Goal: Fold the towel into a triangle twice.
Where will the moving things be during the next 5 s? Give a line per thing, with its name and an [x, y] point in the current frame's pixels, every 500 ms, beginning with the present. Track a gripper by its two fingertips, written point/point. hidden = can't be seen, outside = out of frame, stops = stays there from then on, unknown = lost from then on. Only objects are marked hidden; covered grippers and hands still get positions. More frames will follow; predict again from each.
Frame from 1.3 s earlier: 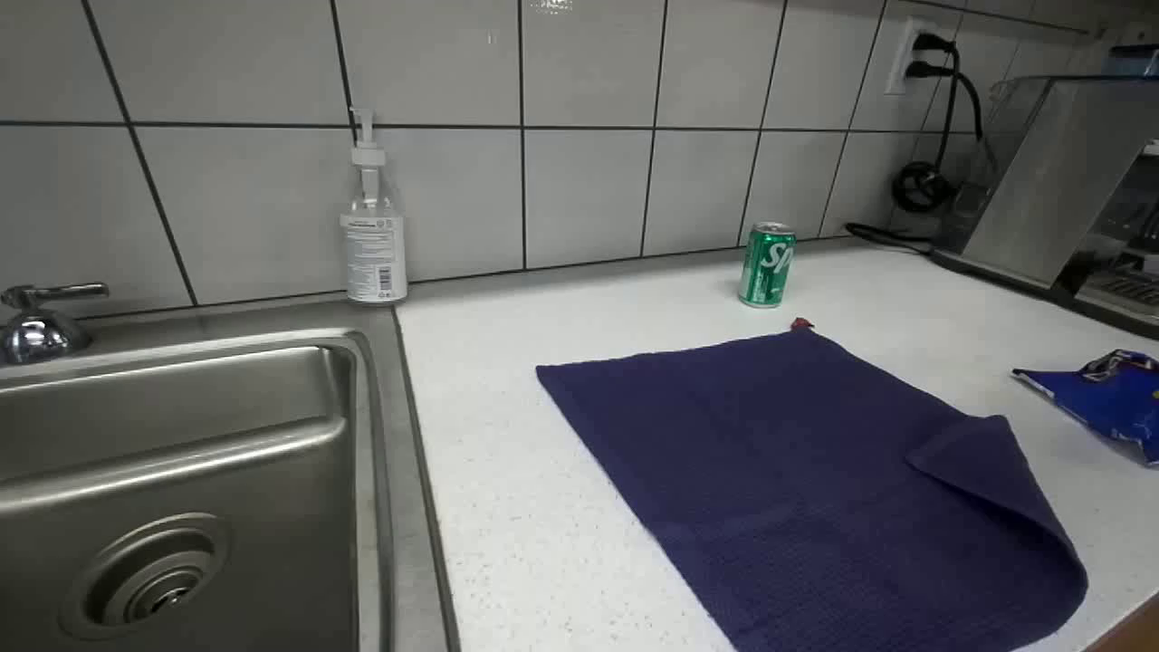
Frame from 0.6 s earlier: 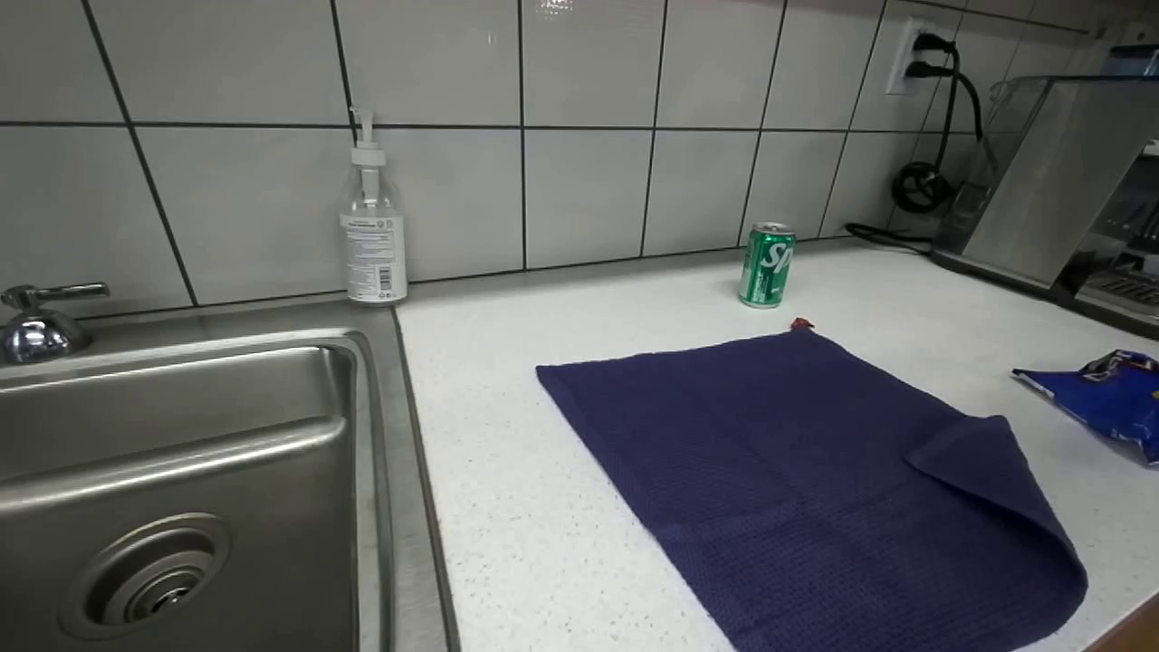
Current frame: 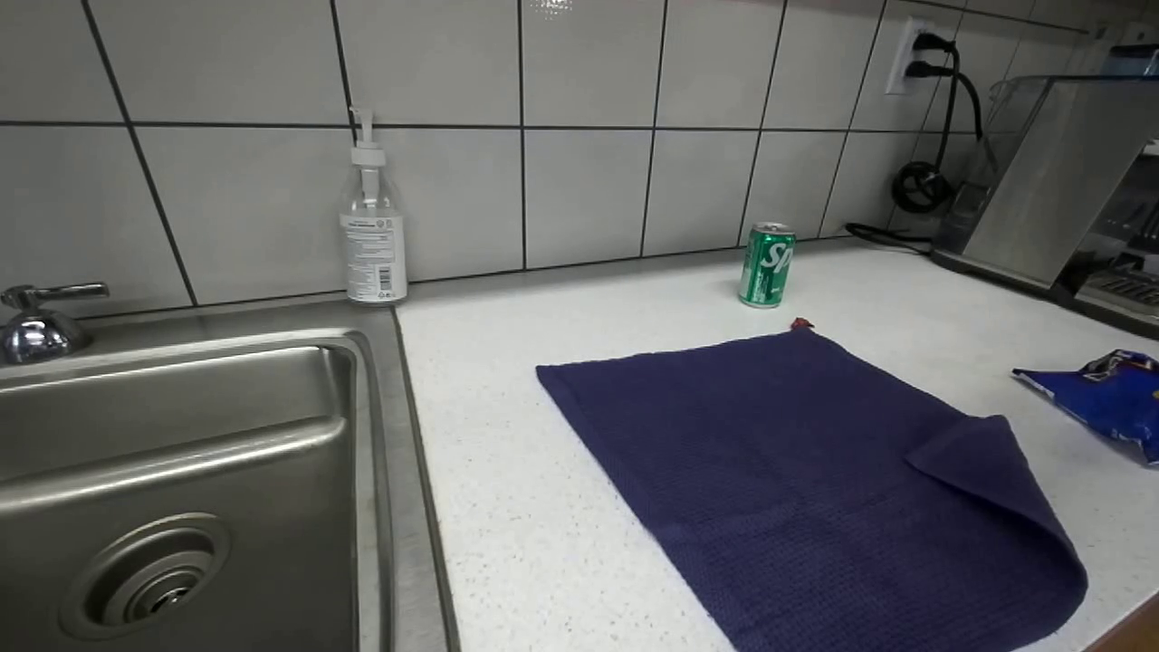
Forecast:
gripper: outside [1149, 327]/[1116, 427] [1094, 368]/[1047, 470] [1069, 395]/[1016, 493] [1061, 414]/[1007, 511] [1056, 428]/[1001, 526] [1056, 436]/[998, 530] [1052, 440]/[994, 532] [1037, 460]/[1001, 517] [1015, 494]/[1012, 498] [1008, 485]/[1007, 487]

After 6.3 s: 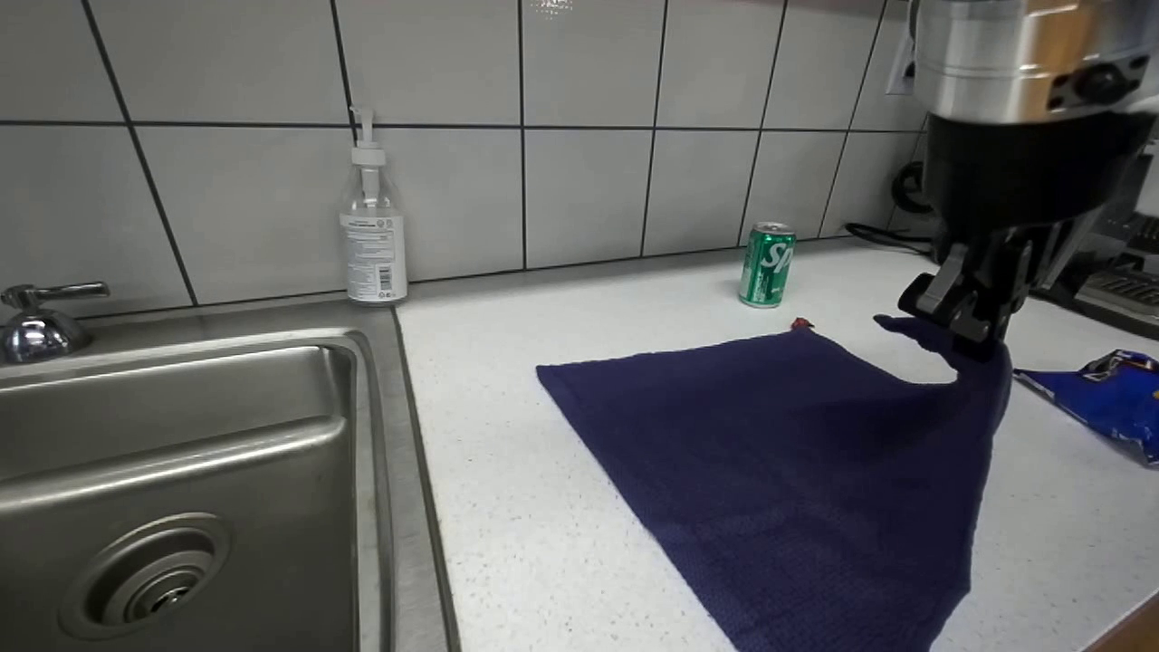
dark blue towel: [806, 475] [793, 468] [771, 458] [752, 453] [742, 451] [737, 452] [734, 453] stops
gripper: [972, 348]/[970, 350] [934, 321]/[932, 323] [887, 288]/[885, 290] [820, 274]/[818, 276] [767, 277]/[765, 279] [740, 297]/[738, 298] [720, 300]/[719, 302] [706, 294]/[704, 296] [695, 295]/[693, 296] [683, 301]/[681, 303] [699, 288]/[656, 326]

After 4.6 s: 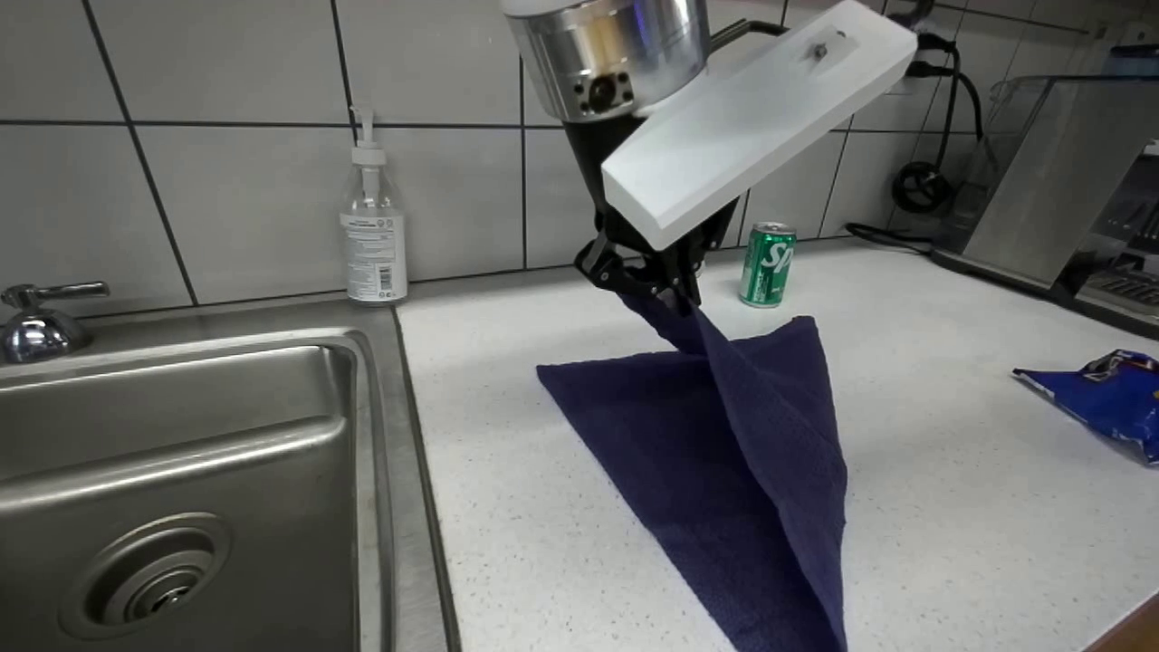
gripper: [684, 301]/[677, 307] [705, 282]/[652, 328] [723, 263]/[644, 332] [753, 276]/[668, 339] [810, 269]/[720, 323] [864, 284]/[768, 327] [891, 297]/[792, 337] [894, 302]/[793, 341] [888, 320]/[779, 344] [863, 322]/[762, 335] [855, 312]/[764, 317]

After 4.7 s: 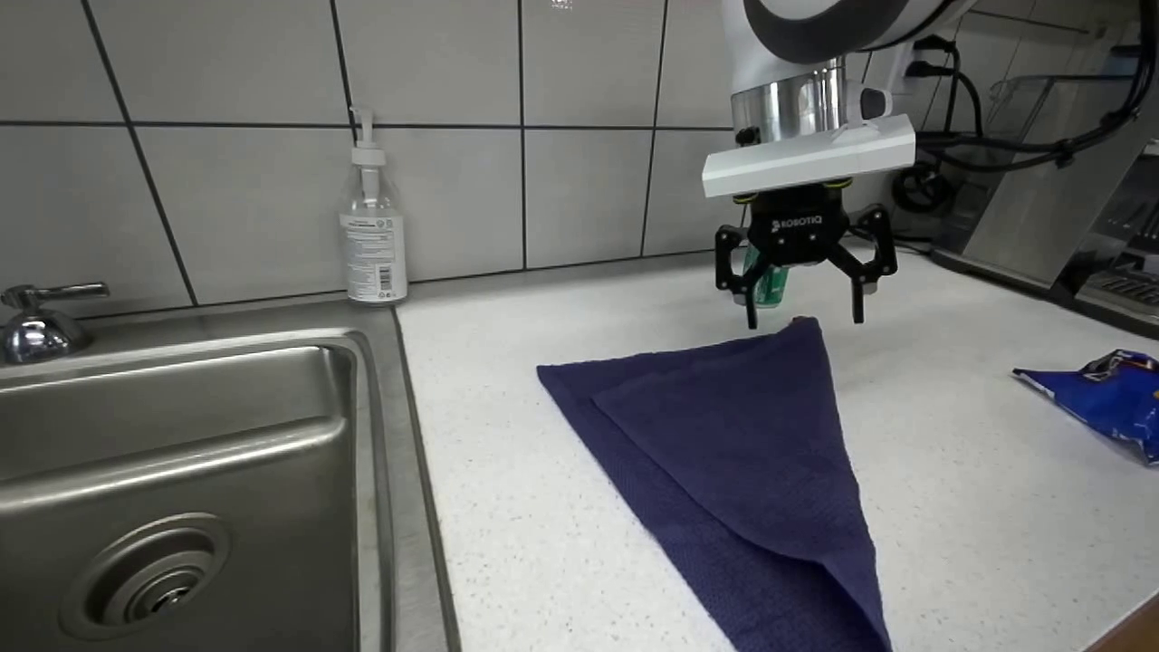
gripper: [852, 319]/[757, 327] [857, 311]/[770, 315] [841, 323]/[760, 324] [831, 328]/[755, 327] [831, 326]/[755, 325] [831, 326]/[755, 325] [833, 326]/[757, 325] [842, 321]/[763, 321] [843, 327]/[764, 327] [841, 330]/[766, 330] [811, 333]/[780, 332]

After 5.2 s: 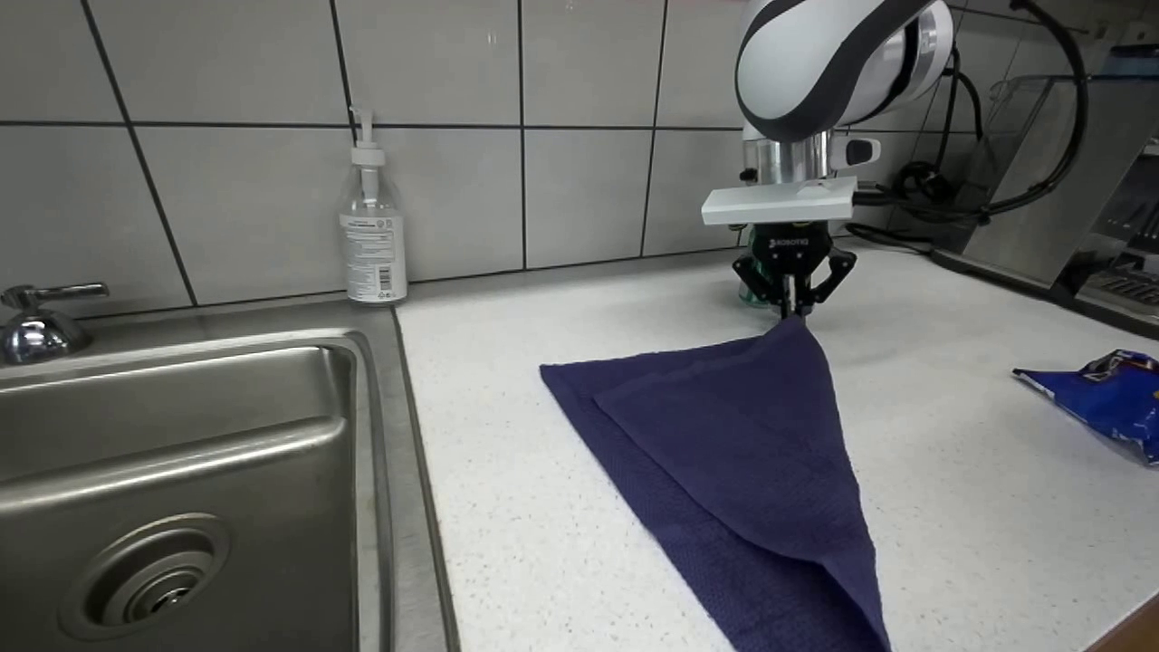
dark blue towel: [741, 471] [749, 464] [752, 459] [753, 454] [754, 450] [755, 445] [755, 444] [753, 444] [754, 443] [757, 447] [760, 459]
gripper: [799, 332]/[788, 332] [789, 310]/[786, 310] [791, 294]/[789, 293] [794, 272]/[792, 272] [789, 250]/[786, 250] [791, 242]/[788, 241] [780, 248]/[777, 247] [779, 259]/[776, 258] [789, 262]/[786, 262] [807, 262]/[803, 262] [829, 286]/[825, 286]

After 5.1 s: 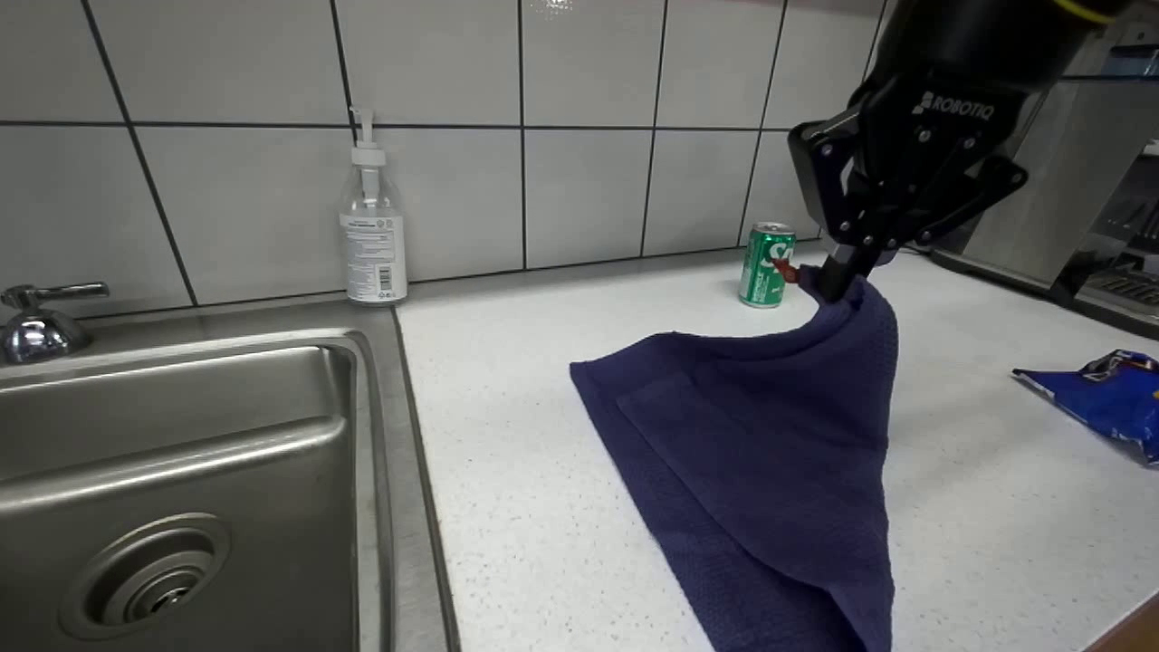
dark blue towel: [761, 462] [762, 467] [766, 453] [771, 445] [776, 437] [782, 459] [784, 476] [782, 487] [779, 498] [775, 509] [772, 520]
gripper: [832, 292]/[829, 292] [832, 300]/[828, 300] [831, 260]/[828, 259] [830, 224]/[827, 223] [868, 214]/[865, 214] [905, 270]/[901, 270] [899, 297]/[895, 297] [885, 327]/[881, 327] [858, 360]/[854, 361] [857, 390]/[853, 390] [854, 412]/[850, 413]

